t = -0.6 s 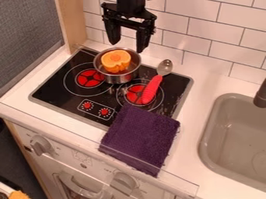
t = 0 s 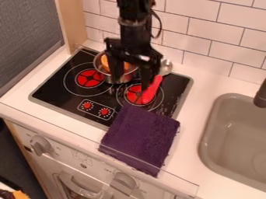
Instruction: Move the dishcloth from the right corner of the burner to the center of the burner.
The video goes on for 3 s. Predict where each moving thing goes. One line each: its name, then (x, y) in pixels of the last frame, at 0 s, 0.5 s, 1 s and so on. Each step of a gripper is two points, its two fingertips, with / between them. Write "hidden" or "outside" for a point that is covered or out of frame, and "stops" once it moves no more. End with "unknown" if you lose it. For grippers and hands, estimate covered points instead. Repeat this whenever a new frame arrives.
purple dishcloth: (140, 138) (140, 138) (142, 136) (114, 120) (86, 104) (78, 101) (74, 99)
spoon with red handle: (157, 81) hidden hidden hidden (155, 76) stops
black robot gripper: (116, 81)/(144, 90) (128, 117)/(156, 132) (133, 125)/(162, 139) (106, 108)/(132, 121) (79, 91)/(102, 103) (65, 83)/(86, 93) (57, 79)/(77, 86)

